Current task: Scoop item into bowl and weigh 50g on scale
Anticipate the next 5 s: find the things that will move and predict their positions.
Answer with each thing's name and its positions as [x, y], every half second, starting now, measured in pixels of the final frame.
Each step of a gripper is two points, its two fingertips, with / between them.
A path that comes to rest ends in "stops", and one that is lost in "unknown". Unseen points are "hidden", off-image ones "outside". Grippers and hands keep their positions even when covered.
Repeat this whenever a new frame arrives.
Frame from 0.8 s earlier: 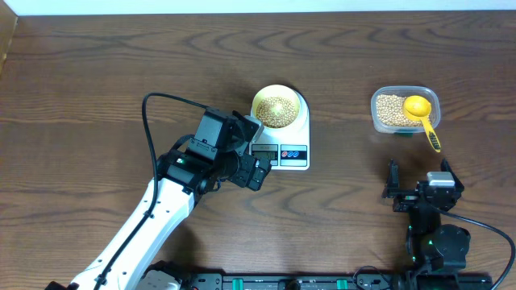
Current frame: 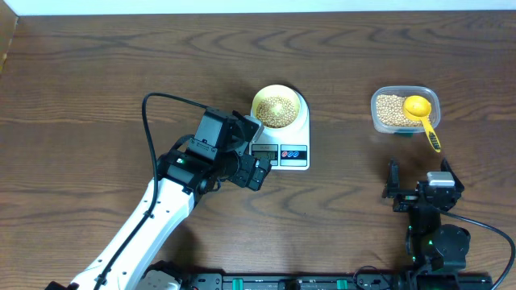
robot's left gripper: [238, 148]/[270, 166] [239, 147]/[271, 165] [224, 119]/[260, 135] [176, 107]/[220, 114] [127, 126]/[176, 124] [117, 142]/[165, 133] [105, 161]/[151, 148] [109, 169]/[153, 156] [111, 169]/[154, 155] [117, 166]/[159, 154] [134, 167]/[175, 161]

